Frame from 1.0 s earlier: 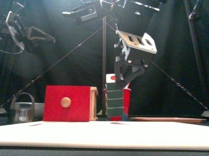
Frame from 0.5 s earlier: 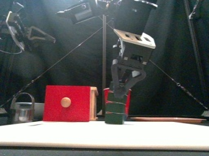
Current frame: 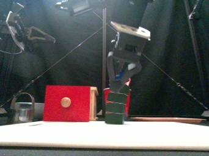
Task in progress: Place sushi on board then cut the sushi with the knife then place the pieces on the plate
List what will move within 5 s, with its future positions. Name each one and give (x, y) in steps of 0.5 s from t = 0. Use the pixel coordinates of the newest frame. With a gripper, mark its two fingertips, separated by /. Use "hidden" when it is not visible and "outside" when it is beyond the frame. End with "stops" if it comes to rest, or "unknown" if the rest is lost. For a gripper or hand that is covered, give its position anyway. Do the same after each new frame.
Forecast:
green toy sushi roll: (117, 103) (117, 103) (121, 104) (121, 103) (119, 102) (117, 101) (117, 102) (120, 105) (118, 106) (121, 113) (123, 116)
robot's left gripper: (48, 42)/(48, 42) (47, 45)/(47, 45) (46, 48)/(46, 48) (46, 49)/(46, 49) (45, 51)/(45, 51) stops
robot's right gripper: (106, 81)/(109, 68) (104, 73)/(112, 70) (111, 90)/(118, 87) (112, 91)/(118, 89) (108, 78)/(113, 75) (107, 87)/(108, 76) (107, 88)/(108, 76) (110, 97)/(111, 81) (105, 99)/(108, 84) (102, 78)/(108, 74) (125, 63)/(127, 63)

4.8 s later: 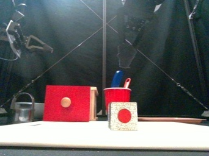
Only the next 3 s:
robot's left gripper: (45, 51)/(45, 51) (46, 52)/(46, 52) (47, 52)/(47, 52) (47, 52)/(47, 52) (47, 53)/(47, 52) (46, 55)/(46, 55) (44, 59)/(44, 58)
robot's right gripper: (114, 57)/(117, 58) (131, 70)/(133, 72) (136, 53)/(139, 65) (142, 46)/(144, 55) (136, 62)/(139, 69) (129, 74)/(133, 82) (121, 81)/(126, 89)

